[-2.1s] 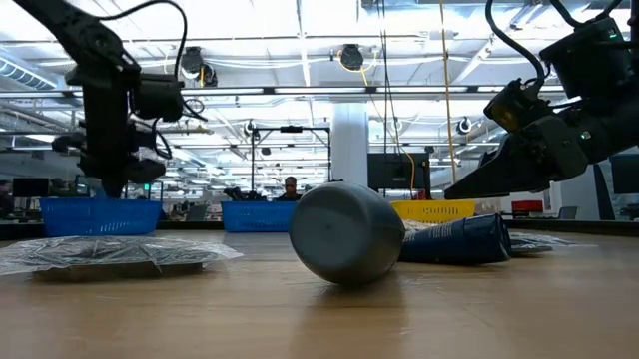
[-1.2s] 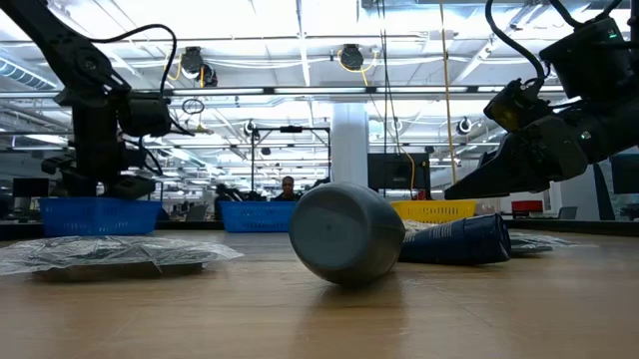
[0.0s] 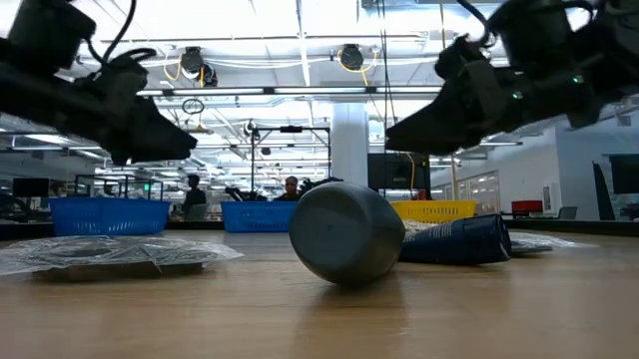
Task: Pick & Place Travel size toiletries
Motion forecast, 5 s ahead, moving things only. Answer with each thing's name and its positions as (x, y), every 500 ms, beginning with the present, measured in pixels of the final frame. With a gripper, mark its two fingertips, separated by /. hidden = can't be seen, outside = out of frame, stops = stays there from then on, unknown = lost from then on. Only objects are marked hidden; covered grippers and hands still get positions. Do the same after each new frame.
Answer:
plastic-wrapped dark round item: (411, 232) (411, 232) (411, 232) (411, 232) (399, 213) (359, 169) (347, 168) (305, 160) (256, 160) (262, 181) (269, 193)
robot's left gripper: (194, 152)/(199, 142) (192, 152)/(192, 137) (220, 175)/(225, 166) (256, 198)/(263, 194) (294, 171)/(304, 164) (329, 175)/(344, 163) (344, 178)/(351, 175) (286, 171)/(288, 172) (244, 158)/(246, 158) (254, 186)/(255, 187) (253, 186)/(256, 186)
robot's right gripper: (391, 137)/(390, 146) (387, 191)/(386, 190) (429, 219)/(427, 223) (432, 226)/(429, 228) (382, 185)/(382, 185) (356, 139)/(356, 139) (355, 135)/(355, 135) (371, 142)/(372, 141) (386, 137)/(388, 137) stops

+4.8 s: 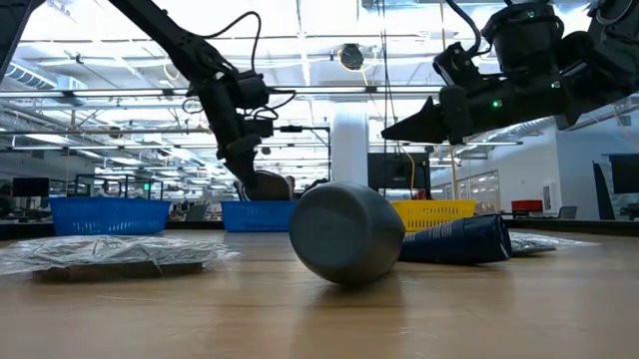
plastic-wrapped dark round item: (268, 190) (272, 196) (275, 194) (265, 198) (260, 204) (260, 205) (262, 206) (272, 207) hidden hidden hidden
blue plastic basket: (261, 216) (264, 216) (266, 216) (266, 216) (266, 216) (266, 216) (267, 216) (277, 216) stops
robot's left gripper: (253, 189)/(255, 189) (254, 184)/(256, 183) (265, 185)/(265, 185) (255, 185)/(255, 185) (244, 196)/(249, 193) (238, 178)/(249, 171) (252, 199)/(255, 199) (263, 179)/(263, 179) (277, 212)/(278, 212) (270, 196)/(270, 196) (255, 210)/(255, 210)

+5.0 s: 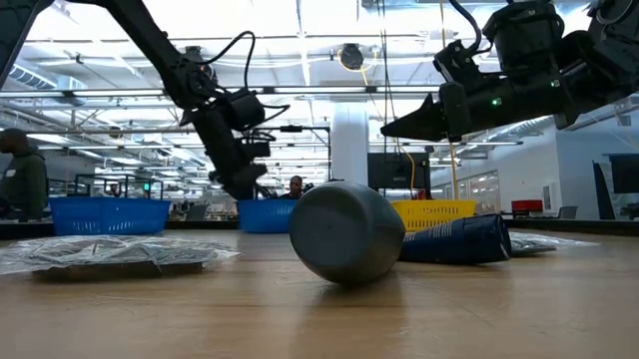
small white packet: hidden hidden hidden hidden hidden hidden hidden hidden (347, 196) (346, 196) (284, 211)
blue plastic basket: (277, 216) (264, 216) stops
robot's left gripper: (255, 210)/(255, 210) (253, 196)/(253, 196) (286, 196)/(286, 196) (301, 187)/(301, 187) (276, 193)/(277, 189) (267, 189)/(274, 186) (270, 203)/(278, 200) (287, 189)/(298, 194) (301, 200)/(311, 201) (332, 208)/(337, 209) (297, 217)/(299, 219)
robot's right gripper: (384, 132)/(386, 133) (384, 132)/(386, 133) (387, 141)/(388, 141) (399, 168)/(397, 168) (397, 161)/(390, 163) (370, 222)/(360, 218) (369, 254)/(362, 250) (360, 217)/(359, 217) (353, 203)/(353, 203) stops

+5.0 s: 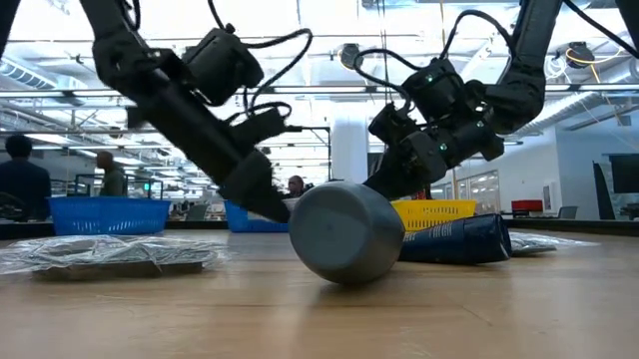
gray bottle: (346, 233) (346, 233) (346, 233) (346, 233) (346, 233) (346, 233) (346, 233) (340, 233) (333, 232) (316, 225) (336, 180)
small white packet: (284, 211) (191, 201) (117, 193) hidden hidden hidden hidden hidden hidden hidden hidden
robot's left gripper: (297, 217)/(299, 219) (159, 178)/(163, 181) (110, 206)/(115, 209) (112, 216)/(118, 219) (115, 198)/(140, 208) (202, 145)/(220, 137) (235, 152)/(247, 133) (243, 167)/(254, 146) (243, 166)/(254, 146) (243, 166)/(252, 146) (238, 177)/(248, 159)
robot's right gripper: (354, 203)/(352, 204) (354, 201)/(351, 203) (354, 201)/(351, 204) (354, 201)/(352, 204) (362, 195)/(357, 196) (403, 134)/(369, 153) (455, 137)/(367, 169) (445, 233)/(323, 230) (417, 232)/(319, 227) (374, 235)/(322, 234) (328, 169)/(310, 170)

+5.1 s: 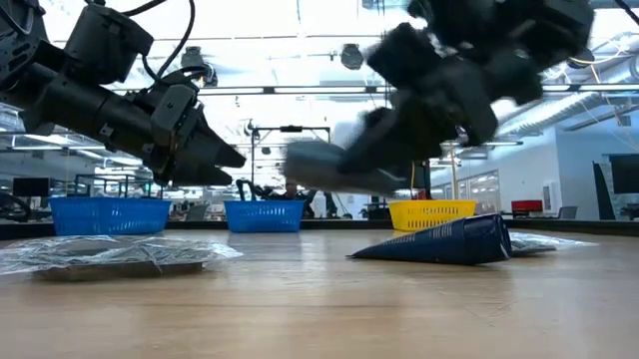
gray bottle: (342, 170) (387, 173) (431, 176) (430, 190) (429, 196) hidden hidden hidden hidden hidden hidden
coiled cable in clear bag: (524, 243) (524, 243) (524, 243) (524, 243) (524, 243) (524, 243) (524, 243) (524, 243) (519, 243) (510, 242) (501, 241)
robot's left gripper: (236, 180)/(247, 163) (270, 167)/(283, 148) (335, 213)/(360, 182) (320, 219)/(350, 194) (321, 220)/(352, 194) (323, 220)/(353, 194) (323, 220)/(353, 194) (323, 221)/(353, 194) (342, 223)/(360, 203) (372, 205)/(394, 184) (411, 164)/(447, 135)
robot's right gripper: (347, 171)/(335, 172) (433, 171)/(442, 167) (434, 171)/(440, 163) (437, 191)/(434, 181) (438, 193)/(435, 184) (437, 191)/(435, 180) (430, 181)/(432, 177) (383, 171)/(383, 171) (415, 198)/(413, 201) (478, 225)/(469, 238) (511, 239)/(491, 245)

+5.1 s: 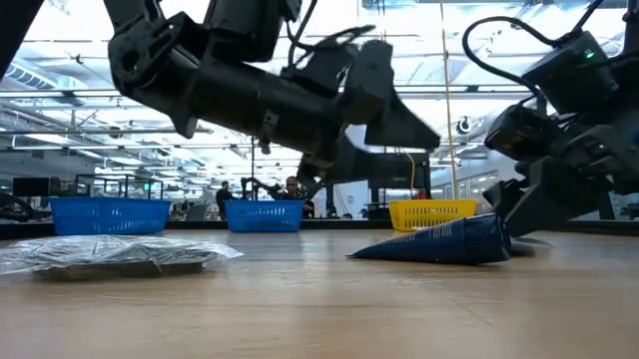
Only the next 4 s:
coiled cable in clear bag: (499, 241) (480, 221) (466, 197) (471, 159) (469, 151) (458, 156) (424, 157) (302, 154) (268, 172)
robot's left gripper: (402, 167)/(440, 139) (386, 200)/(427, 175) (394, 189)/(434, 157) (429, 155)/(458, 102) (425, 155)/(446, 125) (435, 141)/(437, 138) (422, 147)/(425, 144) (292, 143)/(296, 143) (255, 159)/(259, 158)
robot's right gripper: (518, 241)/(498, 246) (508, 233)/(507, 233) (468, 172)/(468, 172) (465, 139)/(465, 139) (459, 119)/(459, 119) (460, 120)/(460, 120) (468, 108)/(457, 114) (481, 64)/(470, 74) (484, 73)/(472, 82)

